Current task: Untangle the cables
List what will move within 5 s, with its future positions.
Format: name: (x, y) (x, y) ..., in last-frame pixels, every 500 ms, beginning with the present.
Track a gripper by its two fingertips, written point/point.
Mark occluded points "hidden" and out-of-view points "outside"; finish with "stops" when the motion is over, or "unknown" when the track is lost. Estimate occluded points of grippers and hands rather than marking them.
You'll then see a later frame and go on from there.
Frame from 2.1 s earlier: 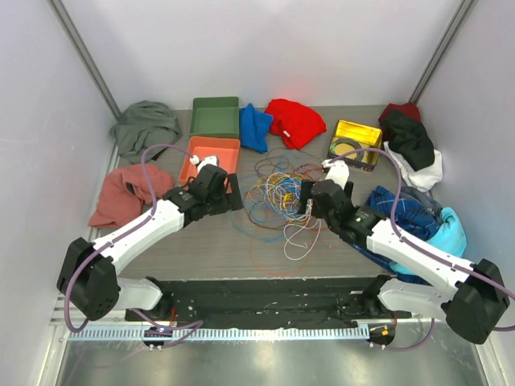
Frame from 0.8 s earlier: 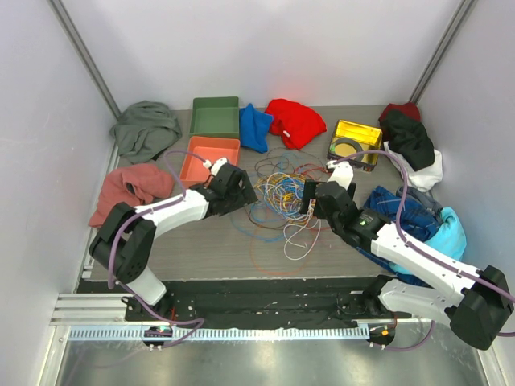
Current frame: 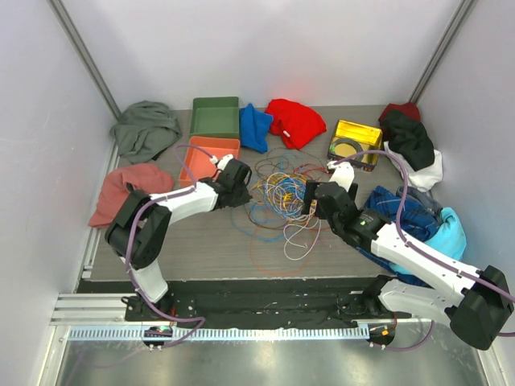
thin blue cable: (262, 203) (247, 186) (206, 169) (201, 220) (201, 220) (201, 220) (201, 220) (200, 221) (185, 206) (208, 135) (206, 84)
robot's left gripper: (246, 199)/(246, 199) (240, 154)/(241, 154) (205, 101)/(206, 101) (215, 109)/(215, 109) (200, 187)/(231, 181) (189, 212)/(214, 200) (197, 214)/(215, 204) (201, 214)/(201, 213) (190, 164)/(190, 164) (195, 87)/(196, 87) (191, 42)/(192, 42)
robot's right gripper: (306, 200)/(335, 201) (307, 198)/(336, 200) (305, 194)/(333, 197) (299, 188)/(323, 190) (296, 194)/(321, 196) (297, 201)/(322, 202) (297, 202)/(323, 202) (298, 202)/(323, 203) (300, 203)/(325, 204) (297, 197)/(323, 198) (300, 193)/(326, 193)

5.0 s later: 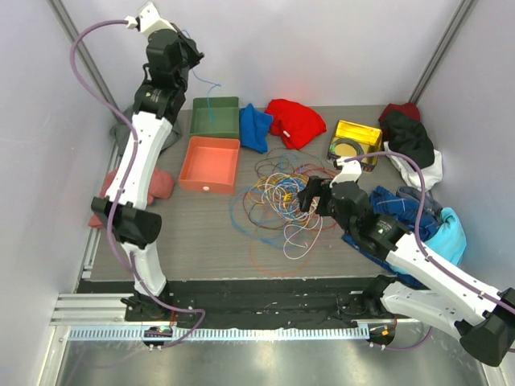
thin blue cable: (206, 84) (211, 96) (215, 112) (207, 125) stops
thin blue cable: (253, 217) (253, 217) (253, 217) (253, 217) (253, 217) (253, 217) (253, 218) (252, 211) (250, 197) (214, 139) (217, 148)
robot's left gripper: (191, 42)/(192, 42) (202, 59)/(202, 58) (207, 74)/(209, 72) (201, 90)/(215, 80) (249, 164)/(265, 161) (254, 218)/(270, 218) (256, 233)/(271, 234) (265, 235)/(267, 235) (256, 185)/(256, 185) (196, 133)/(197, 133) (205, 128)/(205, 128)
robot's right gripper: (300, 193)/(326, 193) (298, 192)/(325, 192) (298, 193)/(325, 193) (301, 192)/(328, 192) (310, 188)/(337, 191) (311, 201)/(337, 204) (311, 206)/(337, 209) (311, 207)/(337, 210) (311, 207)/(337, 210) (308, 206)/(333, 208) (306, 205)/(331, 206)

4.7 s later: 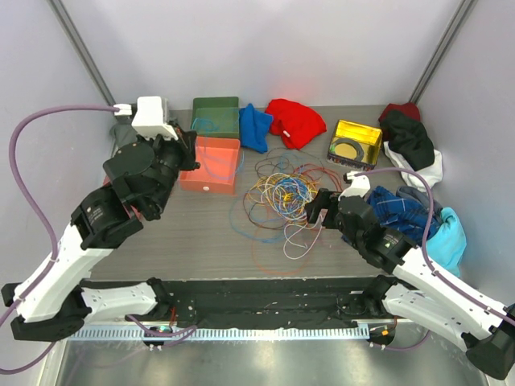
thin blue cable: (217, 158) (217, 140) (211, 120) (210, 81) (215, 93) (219, 103) (219, 114) (219, 120) stops
robot's left gripper: (194, 130)/(195, 130) (195, 120)/(195, 120) (198, 95)/(198, 95) (188, 56)/(189, 56) (198, 68)/(198, 68) (197, 74)/(198, 74) (209, 106)/(210, 105) (191, 95)/(209, 83) (235, 156)/(263, 152) (245, 215)/(272, 215) (265, 234)/(285, 238)
robot's right gripper: (307, 206)/(331, 207) (306, 204)/(331, 206) (305, 199)/(330, 199) (303, 197)/(329, 197) (304, 192)/(331, 192) (303, 193)/(330, 193) (303, 193)/(330, 193) (302, 194)/(330, 193) (306, 194)/(332, 196) (308, 201)/(333, 203) (310, 206)/(335, 209)

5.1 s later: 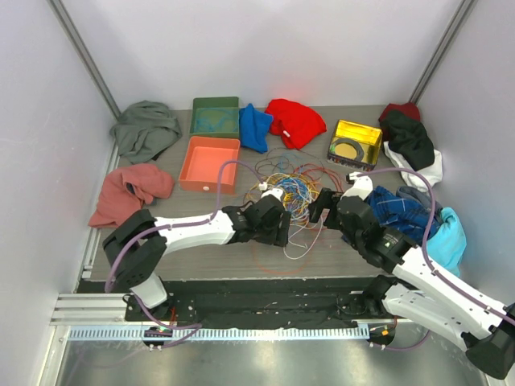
long blue cable: (274, 207) (274, 207) (276, 204) (263, 188) (244, 162) (227, 136) (231, 121) (230, 116) (237, 116) (243, 107) (239, 124)
robot's left gripper: (267, 236)/(287, 241) (275, 239)/(281, 241) (270, 226)/(271, 226) (228, 147)/(229, 147) (196, 81)/(196, 81) (195, 69)/(195, 69) (183, 34)/(184, 34) (216, 46)/(216, 46) (226, 59)/(227, 59) (215, 71)/(216, 71) (223, 74)/(223, 74)
robot's right gripper: (310, 205)/(335, 209) (312, 207)/(338, 210) (312, 207)/(338, 210) (309, 205)/(334, 208) (308, 202)/(333, 204) (305, 200)/(330, 202) (292, 197)/(317, 197) (261, 189)/(285, 183) (244, 166)/(271, 160) (253, 122)/(253, 122) (282, 111)/(282, 111)

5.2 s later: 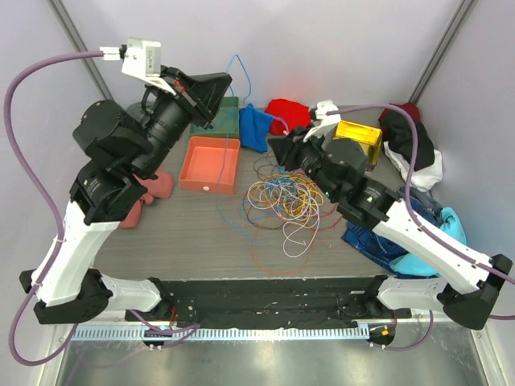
long blue cable: (237, 133) (236, 124) (251, 114) (251, 111) (244, 112) (246, 117) (252, 114) (253, 118) (255, 122) (265, 139) (275, 163)
robot's left gripper: (230, 75)/(230, 75) (246, 64)/(247, 64) (246, 57)/(246, 57) (248, 61)/(248, 62) (242, 58)/(242, 58) (240, 53)/(241, 53) (245, 54)/(245, 54) (248, 57)/(249, 57) (232, 70)/(233, 70) (238, 127)/(238, 127) (251, 176)/(271, 177)
robot's right gripper: (268, 140)/(276, 138) (263, 161)/(292, 153) (248, 177)/(274, 167) (243, 172)/(271, 164) (255, 170)/(283, 161) (253, 189)/(279, 176) (240, 191)/(264, 176) (228, 183)/(250, 172) (244, 174)/(244, 174) (284, 154)/(285, 154) (281, 163)/(281, 163)

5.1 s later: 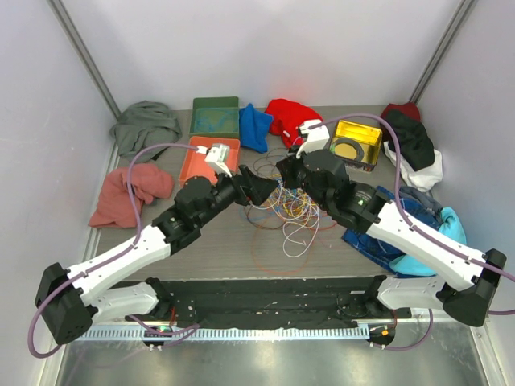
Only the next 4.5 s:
long blue cable: (278, 169) (278, 178) (278, 179) (269, 160) (257, 134) (239, 89) (221, 76) (226, 88) (214, 94) (215, 92)
robot's left gripper: (258, 178)/(276, 180) (276, 179)/(291, 189) (281, 178)/(291, 183) (277, 175)/(277, 175) (244, 126)/(245, 126) (232, 63)/(233, 63) (208, 61)/(208, 61) (220, 76)/(220, 75) (199, 91)/(199, 90) (200, 81)/(201, 80)
robot's right gripper: (279, 163)/(280, 163) (272, 160)/(273, 160) (265, 164)/(266, 164) (256, 166)/(283, 162) (287, 174)/(315, 171) (295, 180)/(325, 176) (297, 185)/(328, 181) (293, 186)/(324, 181) (300, 185)/(331, 182) (299, 186)/(331, 182)

